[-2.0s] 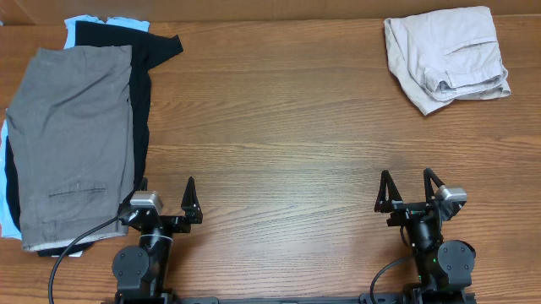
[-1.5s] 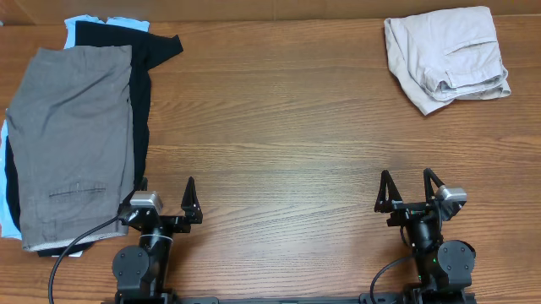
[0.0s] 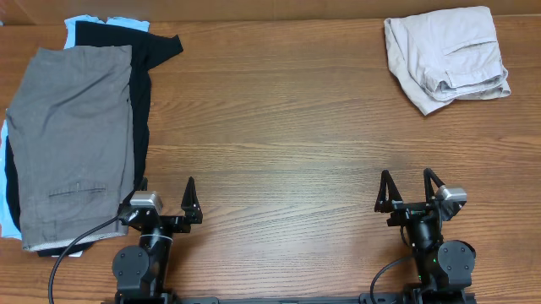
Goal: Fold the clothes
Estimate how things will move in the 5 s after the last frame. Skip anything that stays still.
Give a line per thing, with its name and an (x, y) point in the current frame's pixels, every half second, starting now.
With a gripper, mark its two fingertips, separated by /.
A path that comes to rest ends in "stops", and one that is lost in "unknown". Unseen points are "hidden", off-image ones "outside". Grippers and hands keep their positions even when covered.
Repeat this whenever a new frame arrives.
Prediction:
robot's left gripper: (148, 179)/(191, 179) (150, 176)/(193, 178) (144, 174)/(189, 176) (137, 157)/(185, 156) (144, 161)/(187, 162) (80, 174)/(116, 162) (88, 175)/(115, 170) (101, 183)/(126, 178) (101, 180)/(124, 177) (107, 178)/(122, 176) (115, 179)/(115, 178)
robot's right gripper: (385, 172)/(425, 170) (392, 168)/(434, 161) (383, 175)/(428, 157) (363, 136)/(401, 122) (337, 125)/(365, 117) stops

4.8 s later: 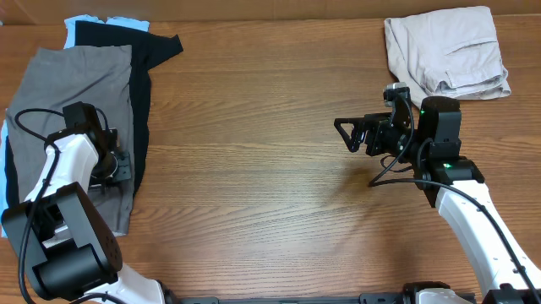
grey shorts: (73, 145) (74, 142) (155, 118) (207, 105) (222, 105) stops
robot's left gripper: (118, 181)/(118, 181) (104, 149)/(105, 149) (213, 86)/(213, 86) (343, 111)/(346, 113) (322, 112)/(354, 126) (190, 79)/(234, 83) (174, 87)/(219, 86) (162, 109)/(216, 108) (182, 162)/(224, 154) (189, 193)/(226, 181) (202, 197)/(218, 192)
robot's right gripper: (336, 123)/(364, 117) (336, 123)/(364, 117) (350, 121)/(374, 120) (422, 123)/(446, 134) (423, 123)/(448, 133) (375, 127)/(403, 133) (352, 132)/(381, 135) (352, 130)/(382, 133) (341, 126)/(371, 126) (335, 130)/(363, 130) (335, 135)/(362, 136)

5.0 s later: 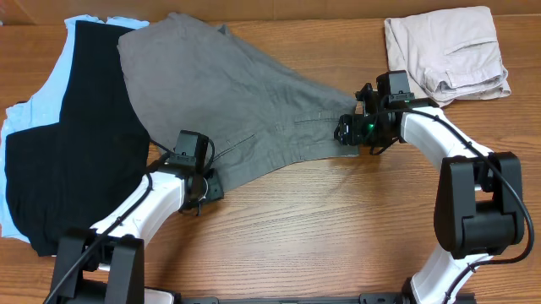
grey shorts: (223, 106) (223, 106) (222, 106) (263, 93) (295, 95) (298, 125) (301, 156) (302, 134) (300, 124) stops
robot's left gripper: (202, 197)/(218, 192) (213, 188)/(214, 188) (213, 190)/(214, 190) (199, 89)/(199, 89) (158, 84)/(159, 84) (136, 141)/(136, 141) (193, 117)/(193, 117) (212, 61)/(216, 60) (190, 32)/(230, 25) (187, 57)/(230, 61) (197, 37)/(235, 51)
robot's right gripper: (335, 135)/(362, 136) (338, 136)/(364, 137) (346, 147)/(346, 147) (404, 83)/(404, 84) (474, 82)/(474, 82) (481, 131)/(481, 131) (423, 86)/(423, 86) (386, 48)/(387, 48) (369, 21)/(402, 23) (343, 71)/(369, 78) (312, 93)/(339, 94)

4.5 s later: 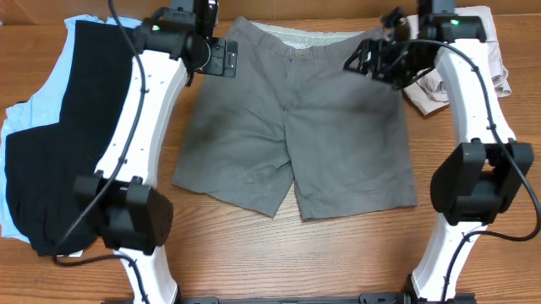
grey shorts: (299, 122) (298, 123) (296, 123) (295, 123) (267, 130) (260, 133) (260, 133) (260, 133) (262, 132) (275, 131) (290, 131)
robot's left gripper: (187, 57)/(230, 61) (197, 37)/(235, 51) (206, 60)/(237, 73) (216, 79)/(216, 79) (156, 117)/(170, 112) (149, 105)/(182, 99) (168, 57)/(208, 57) (180, 30)/(232, 40) (176, 40)/(227, 50) (182, 30)/(231, 39) (180, 47)/(220, 52)
robot's right gripper: (343, 71)/(369, 78) (312, 93)/(339, 94) (328, 92)/(356, 94) (328, 92)/(357, 94) (330, 87)/(359, 92) (345, 105)/(382, 115) (342, 122)/(375, 128) (337, 132)/(368, 137) (354, 116)/(356, 116) (367, 107)/(367, 107) (387, 104)/(389, 105)

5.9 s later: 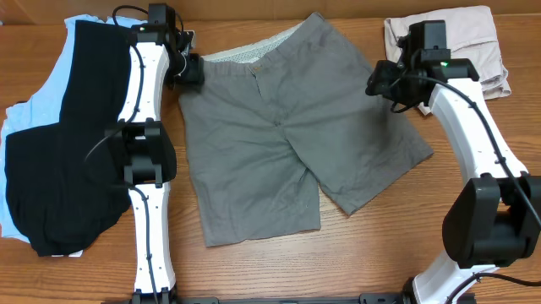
grey shorts: (289, 132) (274, 141) (246, 145) (221, 146) (221, 146) (221, 146) (222, 146) (223, 145) (228, 141) (242, 128) (255, 123)
robot's left gripper: (187, 80)/(202, 79) (173, 109)/(173, 109) (140, 85)/(142, 84) (109, 75)/(136, 70) (95, 60)/(131, 53) (102, 41)/(143, 38) (112, 42)/(156, 40) (134, 47)/(176, 45) (147, 52)/(185, 51) (151, 48)/(188, 47) (151, 47)/(188, 46)
robot's right gripper: (367, 83)/(388, 90) (354, 90)/(375, 96) (354, 107)/(377, 113) (351, 116)/(377, 123) (334, 134)/(355, 139) (326, 159)/(328, 159) (329, 158)/(329, 158) (335, 128)/(335, 128) (339, 96)/(339, 96) (343, 70)/(344, 70) (352, 58)/(354, 59)

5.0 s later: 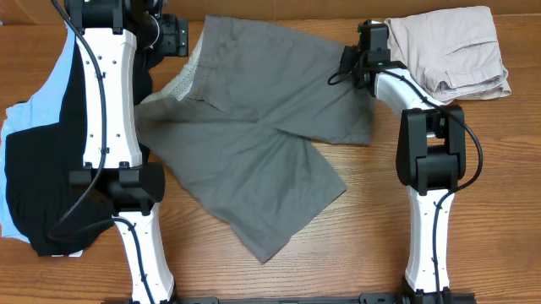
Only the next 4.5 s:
grey shorts: (255, 123) (259, 122) (259, 122) (259, 122) (259, 122) (259, 122) (259, 122) (259, 122) (263, 123) (285, 126)
robot's left gripper: (151, 47)/(188, 46) (150, 45)/(189, 44) (144, 47)/(186, 49) (132, 38)/(187, 49) (137, 79)/(195, 90) (152, 106)/(203, 114) (155, 103)/(205, 111) (155, 100)/(205, 108) (155, 100)/(206, 107) (170, 96)/(217, 102)
robot's right gripper: (352, 58)/(354, 59) (351, 55)/(360, 56) (353, 43)/(384, 52) (377, 24)/(422, 35) (359, 97)/(408, 101) (339, 160)/(379, 164) (337, 191)/(364, 195) (336, 184)/(356, 189) (354, 185)/(354, 185) (396, 161)/(396, 161)

